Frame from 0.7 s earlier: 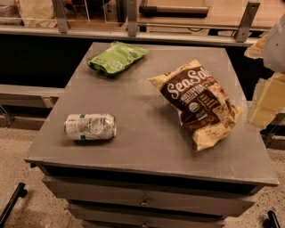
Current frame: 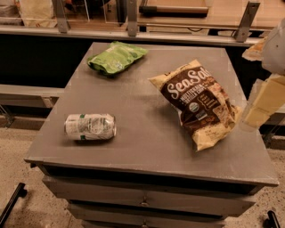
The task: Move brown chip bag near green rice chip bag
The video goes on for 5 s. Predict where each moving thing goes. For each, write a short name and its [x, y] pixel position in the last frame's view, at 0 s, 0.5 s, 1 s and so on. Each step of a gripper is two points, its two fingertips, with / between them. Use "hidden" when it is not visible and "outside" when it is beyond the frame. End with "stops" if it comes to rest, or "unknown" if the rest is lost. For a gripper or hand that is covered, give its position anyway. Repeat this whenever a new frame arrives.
brown chip bag: [199, 103] [199, 103] [199, 103] [199, 103] [201, 102] [203, 101] [201, 99] [197, 96] [192, 89] [183, 79] [168, 68]
robot gripper: [244, 128]/[243, 55] [227, 124]/[230, 66] [210, 119]/[218, 77] [199, 115]/[209, 87] [201, 113]/[207, 93] [202, 111]/[205, 99] [201, 108]/[202, 100] [197, 105]/[199, 97] [193, 98]/[194, 91] [185, 88]/[187, 81] [171, 77]/[173, 70]

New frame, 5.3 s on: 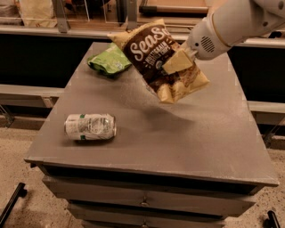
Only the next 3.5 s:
brown chip bag: [159, 61] [150, 50] [143, 43] [139, 43] [137, 54] [138, 64] stops
robot gripper: [163, 70]/[165, 63] [154, 61]/[156, 54] [148, 55]/[150, 48] [144, 51]/[146, 44] [139, 49]/[142, 39] [137, 58]/[146, 41] [143, 62]/[154, 44] [173, 61]/[183, 45]

